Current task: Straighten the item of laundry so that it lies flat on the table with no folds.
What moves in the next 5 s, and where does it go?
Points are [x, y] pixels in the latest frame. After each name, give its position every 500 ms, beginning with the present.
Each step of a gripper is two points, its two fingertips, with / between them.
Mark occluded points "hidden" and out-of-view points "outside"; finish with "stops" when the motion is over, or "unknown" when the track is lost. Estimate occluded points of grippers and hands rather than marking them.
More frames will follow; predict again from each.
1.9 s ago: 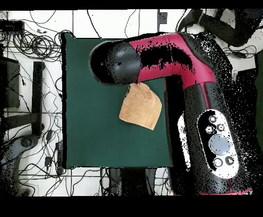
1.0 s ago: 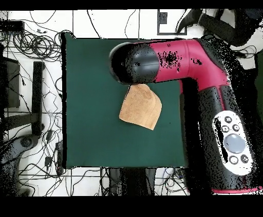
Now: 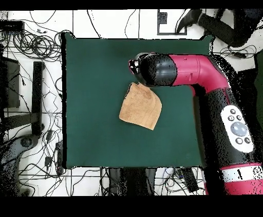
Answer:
gripper: [139, 61]/[149, 58] [134, 68]/[143, 65] [131, 69]/[140, 66] [138, 67]/[147, 64] [145, 68]/[154, 66] [137, 77]/[145, 74] [134, 81]/[143, 79] [137, 79]/[146, 76] [143, 77]/[152, 73] [148, 78]/[157, 74] [151, 80]/[159, 76]

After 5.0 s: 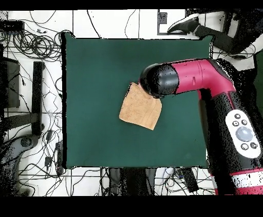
gripper: [151, 80]/[159, 76] [149, 85]/[158, 81] [146, 90]/[154, 86] [145, 91]/[153, 87] [137, 90]/[144, 85] [127, 92]/[134, 87] [129, 93]/[137, 88] [138, 91]/[145, 87] [140, 90]/[148, 86] [139, 91]/[146, 87] [140, 95]/[148, 90]

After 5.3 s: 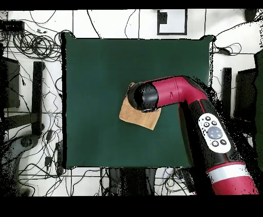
tan towel: [140, 107] [140, 107] [140, 107] [140, 107] [140, 106] [140, 106] [140, 102] [146, 84] stops
gripper: [142, 98]/[150, 94] [142, 98]/[149, 94] [139, 97]/[146, 93] [138, 96]/[145, 92] [141, 93]/[141, 93] [141, 93]/[141, 93] [144, 89]/[144, 89] [148, 78]/[148, 78] [147, 79]/[147, 79] [148, 79]/[148, 79] [143, 78]/[152, 75]

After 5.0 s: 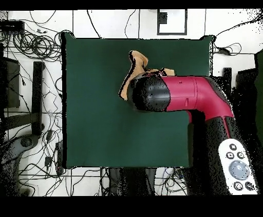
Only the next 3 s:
gripper: [144, 79]/[151, 77] [143, 75]/[153, 72] [143, 75]/[153, 72] [138, 80]/[147, 76] [137, 85]/[146, 82] [140, 90]/[148, 87] [137, 96]/[146, 93]

